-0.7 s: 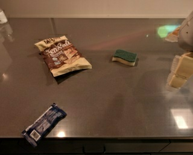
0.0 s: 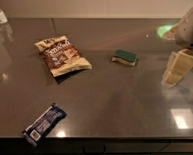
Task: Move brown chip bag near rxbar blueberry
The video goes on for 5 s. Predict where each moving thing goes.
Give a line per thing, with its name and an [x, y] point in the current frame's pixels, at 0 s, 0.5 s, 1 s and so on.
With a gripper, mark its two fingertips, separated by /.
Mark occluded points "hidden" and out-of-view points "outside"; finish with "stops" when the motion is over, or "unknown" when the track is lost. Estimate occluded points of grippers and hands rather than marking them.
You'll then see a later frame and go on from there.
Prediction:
robot gripper: [166, 85]/[164, 37] [149, 79]/[149, 35] [132, 74]/[135, 34] [113, 70]/[120, 35] [99, 69]/[106, 38] [88, 72]/[95, 43] [80, 75]/[87, 47] [74, 75]/[80, 52] [73, 72]/[76, 58] [73, 69]/[75, 62] [71, 69]/[73, 64]

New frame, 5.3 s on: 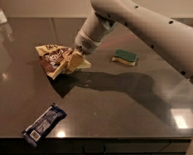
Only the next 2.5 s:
brown chip bag: [61, 60] [63, 69] [66, 77] [65, 80] [65, 82] [64, 84]
robot gripper: [69, 71]/[71, 65] [72, 77]/[74, 72] [77, 85]/[78, 79] [76, 89]/[77, 83] [76, 92]/[77, 86] [75, 95]/[76, 88]

